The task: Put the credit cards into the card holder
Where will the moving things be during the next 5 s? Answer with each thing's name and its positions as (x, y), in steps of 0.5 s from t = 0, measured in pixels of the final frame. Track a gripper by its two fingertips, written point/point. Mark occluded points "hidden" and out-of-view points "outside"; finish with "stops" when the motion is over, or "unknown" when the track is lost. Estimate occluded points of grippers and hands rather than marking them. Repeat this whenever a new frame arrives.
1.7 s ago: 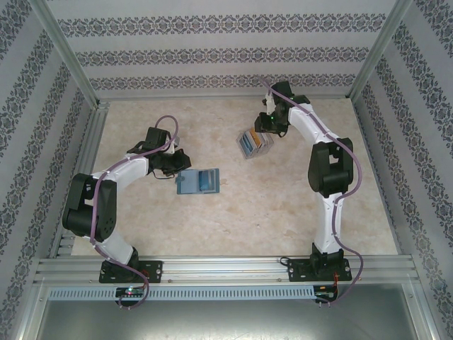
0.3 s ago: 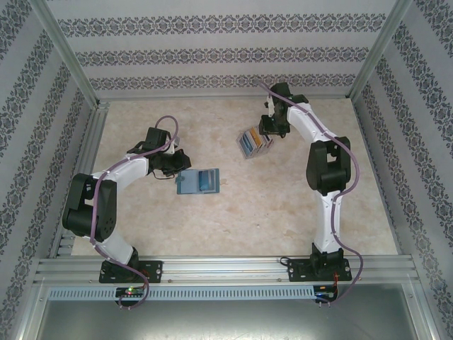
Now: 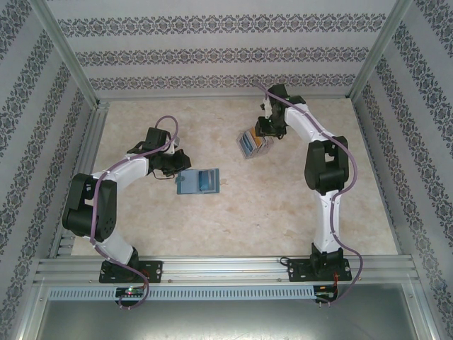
robot's right gripper: (259, 135)/(266, 135) (259, 135)/(267, 135) (256, 135)/(264, 135) (255, 134)/(263, 134) (258, 133)/(260, 133) (263, 129)/(264, 129) (268, 128)/(268, 128) stops

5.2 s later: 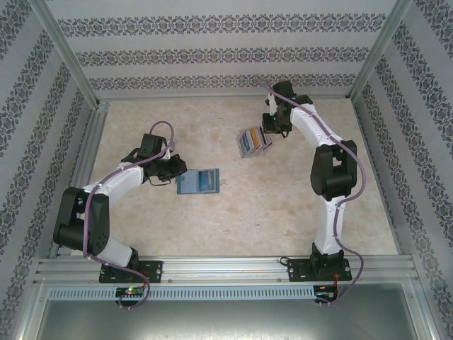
pale credit card with black stripe: (265, 136) (265, 136) (265, 136) (265, 136) (264, 138) (248, 149) (215, 171) (206, 180) (204, 178) (201, 178) (198, 177)
robot's left gripper: (185, 170)/(186, 169) (185, 170)/(186, 169) (185, 171)/(186, 170) (185, 171)/(186, 170) (178, 171)/(180, 171) (176, 185)/(178, 184) (179, 190)/(181, 189) stops
robot's right gripper: (267, 131)/(268, 131) (265, 131)/(269, 131) (263, 134)/(266, 134) (263, 133)/(264, 133) (267, 125)/(268, 125) (249, 153)/(250, 153) (219, 167)/(219, 168) (211, 176)/(211, 176) (209, 175)/(209, 175) (205, 174)/(205, 175) (203, 174)/(204, 174)

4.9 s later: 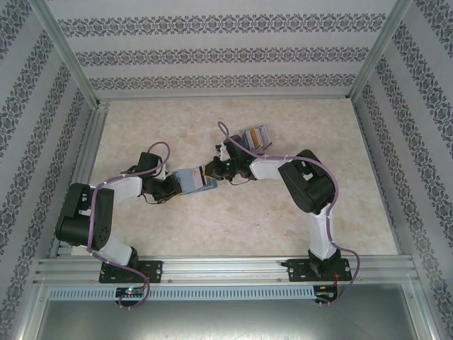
pale credit card with black stripe: (199, 177) (196, 177) (195, 177) (198, 177) (198, 176) (195, 176) (193, 177) (191, 177) (189, 174) (187, 173) (184, 175)
blue card holder wallet: (195, 180) (193, 180) (193, 180) (193, 180) (192, 179) (191, 179) (189, 179) (188, 179) stops
robot's left gripper: (180, 193)/(182, 192) (176, 191)/(178, 190) (175, 194)/(176, 193) stops
robot's right gripper: (204, 174)/(204, 174) (201, 174)/(202, 174) (199, 174)/(200, 174) (203, 172)/(203, 172) (202, 173)/(202, 174) (200, 173)/(200, 173) (197, 174)/(198, 174) (197, 175)/(197, 175) (195, 170)/(195, 170) (192, 169)/(193, 169) (189, 171)/(189, 171)

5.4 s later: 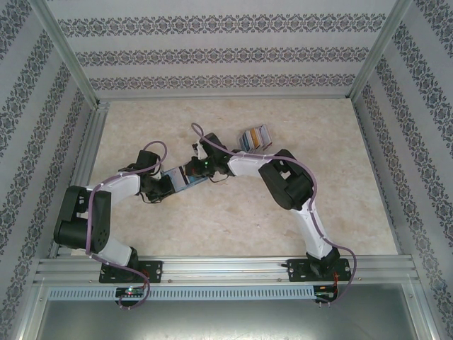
pale credit card with black stripe: (180, 177) (180, 180) (187, 184) (197, 188) (200, 187) (203, 186) stops
blue card holder wallet: (185, 177) (186, 179) (193, 183) (203, 187) (207, 185) (211, 184) stops
robot's left gripper: (172, 193)/(173, 193) (172, 193)/(173, 193) (163, 186)/(168, 183) (171, 185)/(180, 179) (186, 190)/(198, 184) (190, 182)/(191, 182) (186, 181)/(196, 177) (189, 180)/(202, 179) (189, 184)/(200, 184) (186, 183)/(201, 185) (191, 184)/(191, 184)
robot's right gripper: (186, 174)/(186, 174) (183, 176)/(184, 176) (190, 181)/(194, 181) (205, 184)/(209, 184) (205, 180)/(212, 181) (205, 180)/(213, 181) (208, 177)/(217, 178) (215, 174)/(224, 176) stops

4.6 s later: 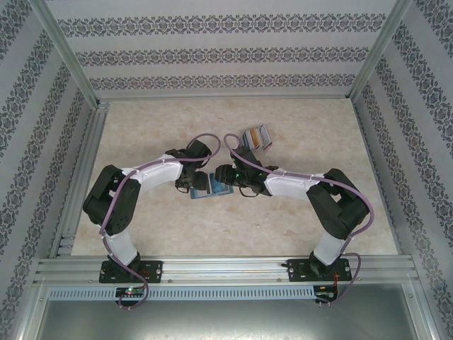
robot's left gripper: (186, 184)/(201, 186) (191, 184)/(192, 184) (195, 174)/(195, 174) (197, 175)/(197, 175) (196, 172)/(197, 172) (192, 174)/(193, 174) (190, 177)/(190, 177) (190, 177)/(190, 177) (189, 177)/(190, 177) (189, 178)/(190, 178) (181, 173)/(187, 172)
robot's right gripper: (218, 174)/(226, 176) (217, 175)/(226, 176) (205, 181)/(215, 181) (202, 181)/(214, 182) (205, 182)/(214, 183) (205, 180)/(216, 181) (205, 179)/(215, 181) (210, 176)/(215, 177) (209, 174)/(212, 175) (209, 176)/(212, 176) (209, 178)/(212, 179)

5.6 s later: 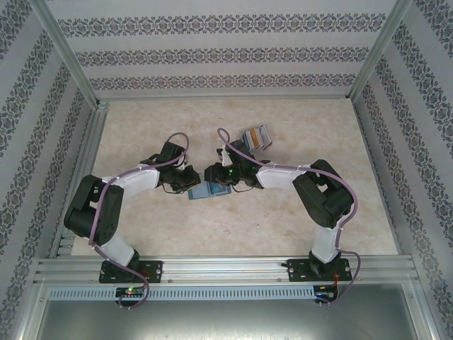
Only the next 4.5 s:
robot's left gripper: (197, 184)/(199, 183) (199, 182)/(200, 181) (205, 178)/(207, 177) (214, 177)/(215, 176) (218, 180)/(220, 179) (223, 165)/(226, 164) (232, 149)/(236, 147) (235, 143)/(240, 140) (239, 141)/(245, 138) (240, 144)/(246, 141)
robot's right gripper: (204, 177)/(210, 179) (205, 176)/(210, 178) (221, 172)/(227, 174) (236, 167)/(242, 169) (245, 163)/(251, 165) (264, 148)/(272, 152) (271, 136)/(279, 140) (272, 135)/(280, 139) (267, 133)/(275, 136) (262, 129)/(269, 132)

